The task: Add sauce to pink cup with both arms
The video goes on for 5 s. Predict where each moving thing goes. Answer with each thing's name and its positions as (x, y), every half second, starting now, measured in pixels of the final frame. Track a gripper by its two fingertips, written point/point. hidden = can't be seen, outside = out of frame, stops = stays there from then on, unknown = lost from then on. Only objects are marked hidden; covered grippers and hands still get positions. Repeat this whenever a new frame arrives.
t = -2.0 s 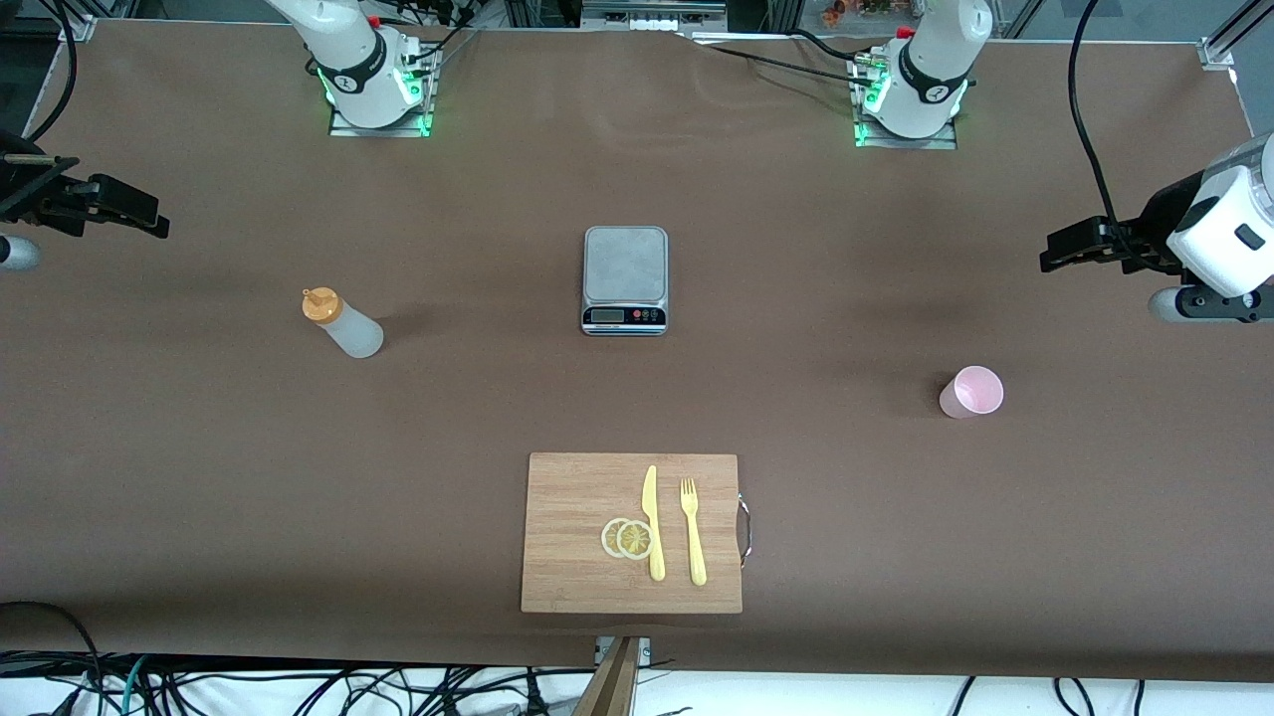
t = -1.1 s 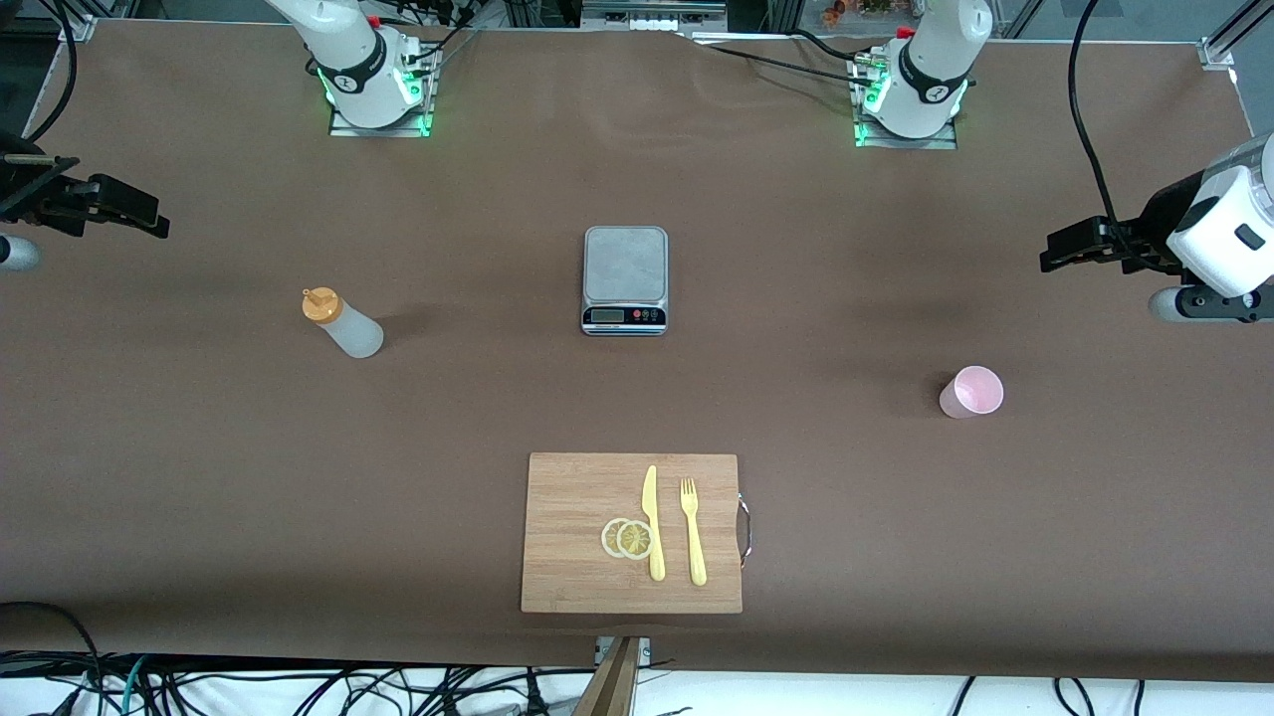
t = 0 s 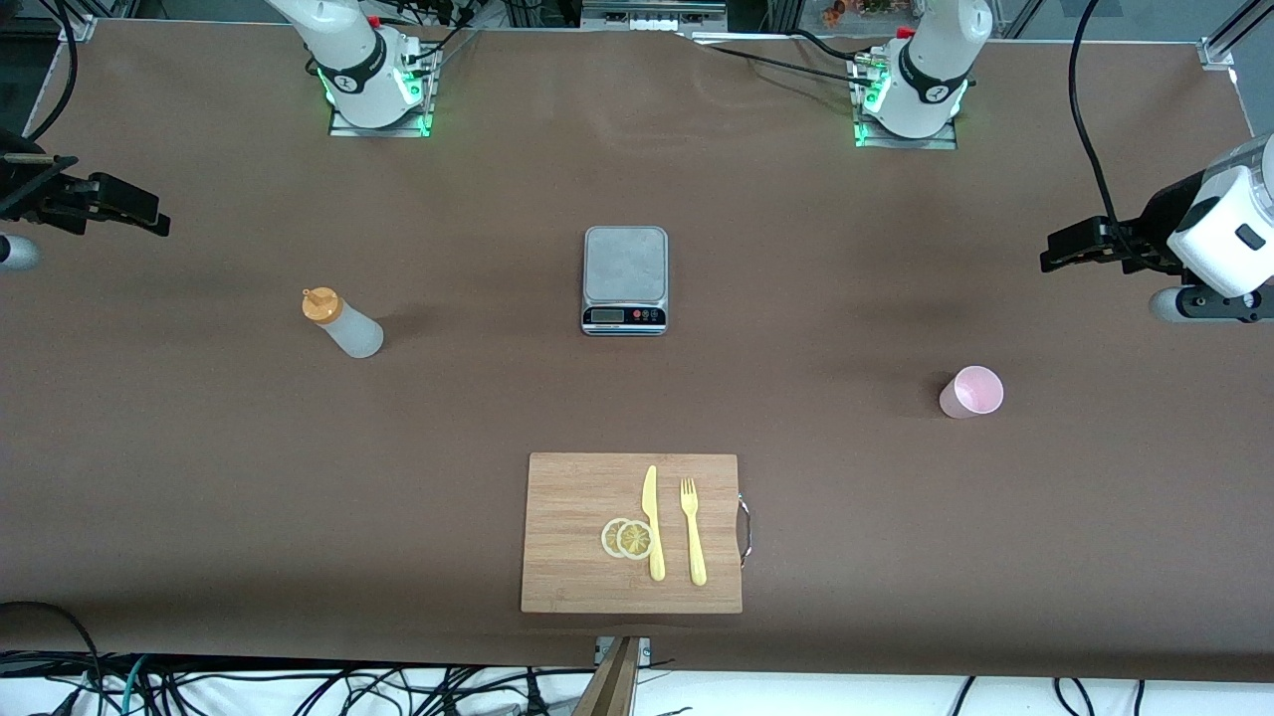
pink cup: (971, 392) (971, 392) (971, 392) (971, 392) (971, 392) (971, 392) (971, 392) (971, 392) (924, 382) (868, 369) (811, 357)
robot's left gripper: (1046, 263)/(1121, 264) (1044, 266)/(1118, 267) (1040, 284)/(1111, 283) (1019, 322)/(1085, 324) (1005, 371)/(1062, 375) (985, 389)/(1039, 393) (978, 386)/(1030, 390) (985, 387)/(1013, 389) (993, 388)/(994, 388) (946, 391)/(948, 391) (842, 363)/(844, 363)

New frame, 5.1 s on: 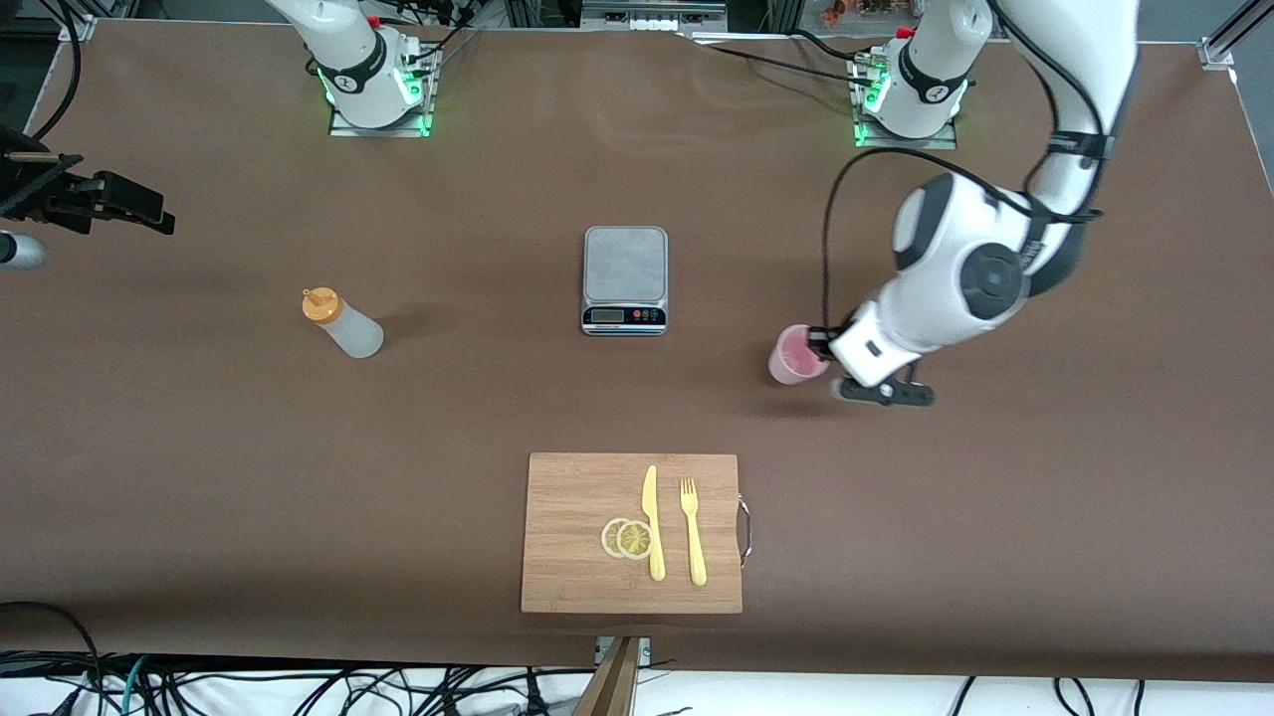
pink cup: (798, 354) (723, 311) (649, 268) (634, 262) stops
robot's left gripper: (815, 351)/(817, 351) (710, 286)/(712, 287) (667, 264)/(669, 265) (654, 258)/(655, 258) (640, 254)/(661, 256) (634, 250)/(693, 255) (750, 311)/(818, 315) (971, 324)/(1043, 321) (1071, 294)/(1145, 297) stops
robot's right gripper: (90, 226)/(168, 227) (91, 226)/(168, 227) (91, 226)/(168, 227) (91, 226)/(168, 227) (91, 226)/(168, 227) (105, 230)/(181, 230) (120, 249)/(193, 233) (148, 280)/(194, 235) (185, 309)/(195, 251) (247, 336)/(242, 283) (290, 350)/(282, 297)

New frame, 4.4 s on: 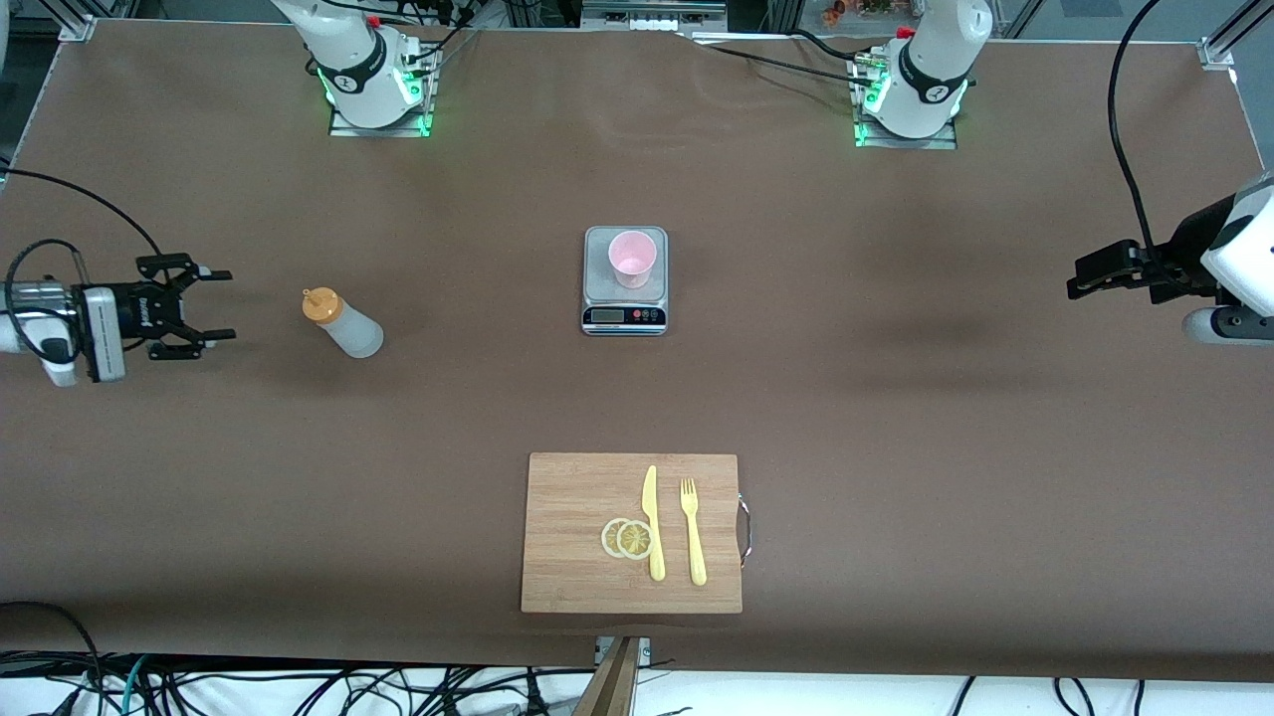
sauce bottle with orange cap: (344, 324) (344, 324) (344, 324) (348, 322) (351, 320) (357, 320) (378, 321) (435, 307) (475, 284) (512, 263) (532, 251)
robot's right gripper: (235, 332)/(232, 278) (287, 351)/(279, 297) (316, 346)/(307, 296) (347, 341)/(336, 294) (362, 323)/(357, 302) (382, 315)/(376, 298) (405, 327)/(397, 307) (455, 321)/(448, 300) (487, 305)/(482, 285) (526, 287)/(524, 267) (547, 269)/(547, 252)

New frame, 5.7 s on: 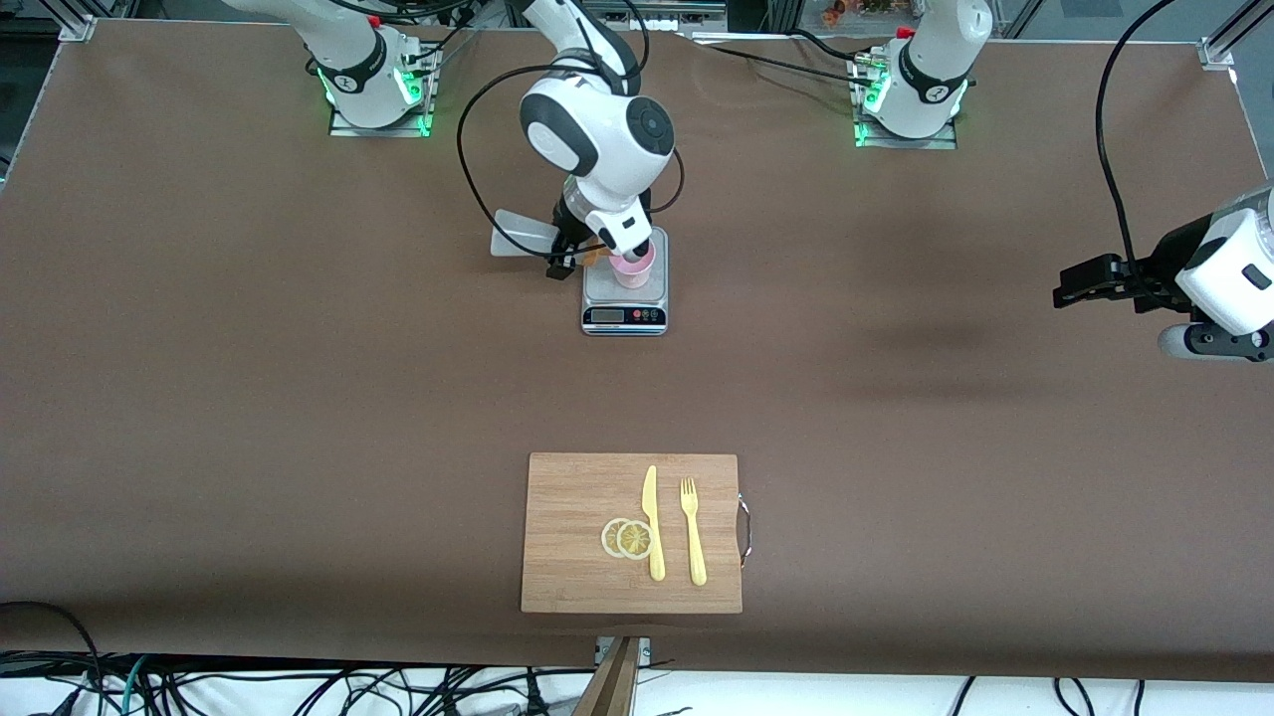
sauce bottle with orange cap: (545, 241) (547, 227) (549, 215) (550, 211) (551, 207) (551, 206) (547, 211) (550, 221) (557, 223) (556, 236) (547, 264)
robot's right gripper: (547, 264)/(549, 250) (549, 248)/(550, 236) (545, 243)/(547, 231) (549, 233)/(551, 223) (548, 234)/(550, 224) (547, 234)/(550, 224) (545, 243)/(548, 233) (550, 250)/(554, 240) (558, 247)/(562, 237) (565, 260)/(568, 248) (564, 279)/(566, 267)

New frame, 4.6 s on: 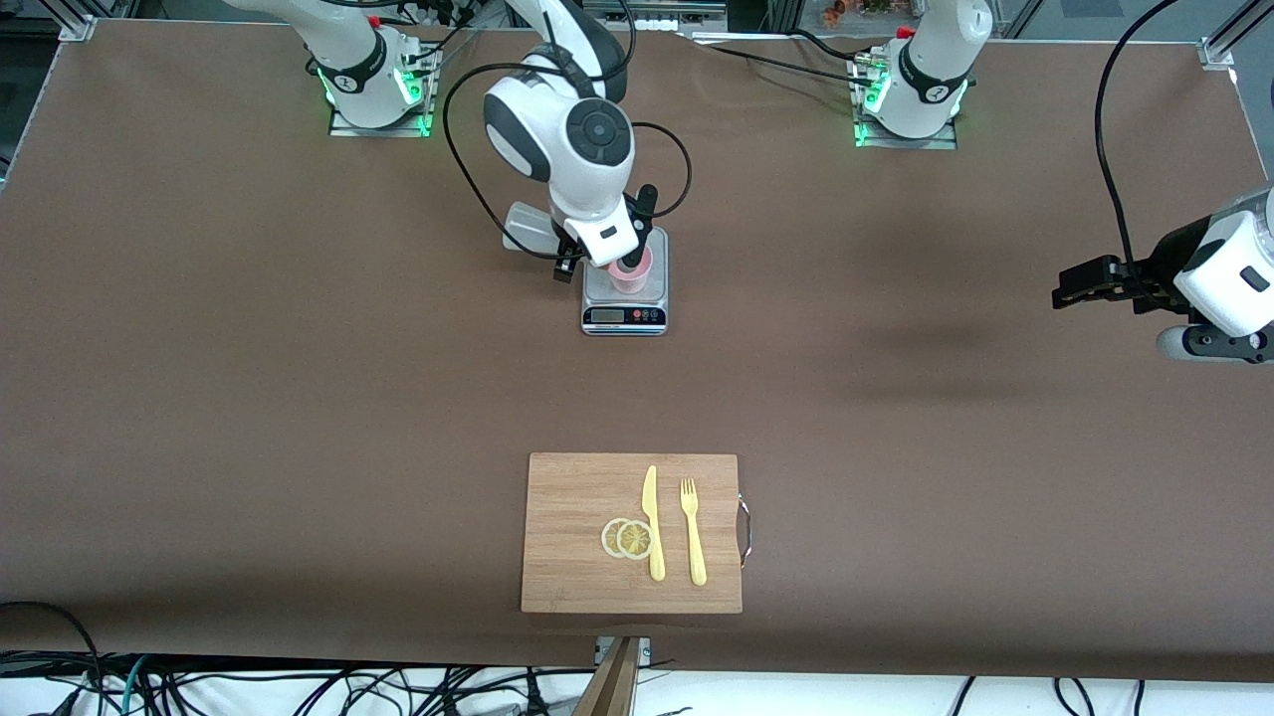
sauce bottle with orange cap: (555, 239) (546, 268) (503, 280) (458, 289) (413, 299) (395, 312) (380, 325) stops
robot's right gripper: (568, 261)/(571, 250) (561, 283)/(563, 270) (549, 299)/(549, 286) (499, 304)/(497, 291) (441, 308)/(437, 296) (414, 311)/(410, 300) (404, 321)/(401, 310) (402, 337)/(392, 304) (343, 362)/(334, 312) (272, 363)/(266, 305) (228, 341)/(220, 280)

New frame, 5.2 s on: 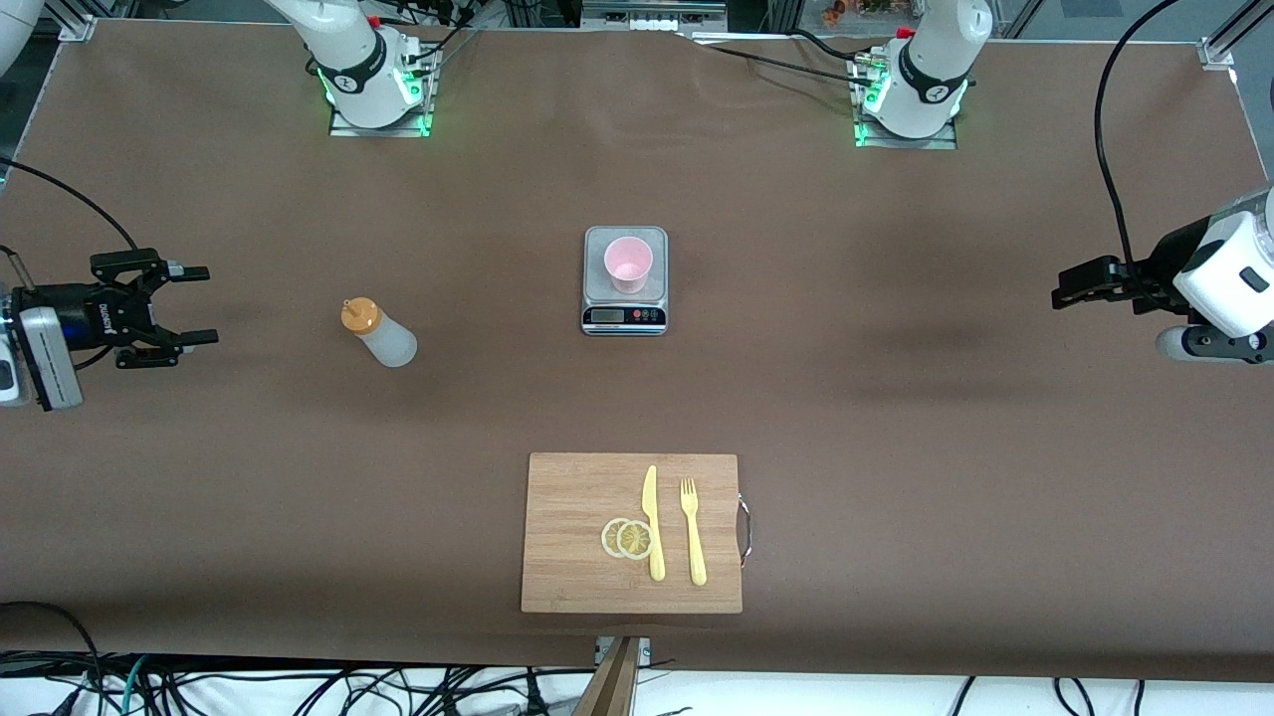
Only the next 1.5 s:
robot's right gripper: (218, 333)/(212, 275) (153, 296)/(184, 251) (110, 246)/(180, 224) (103, 229)/(176, 229)

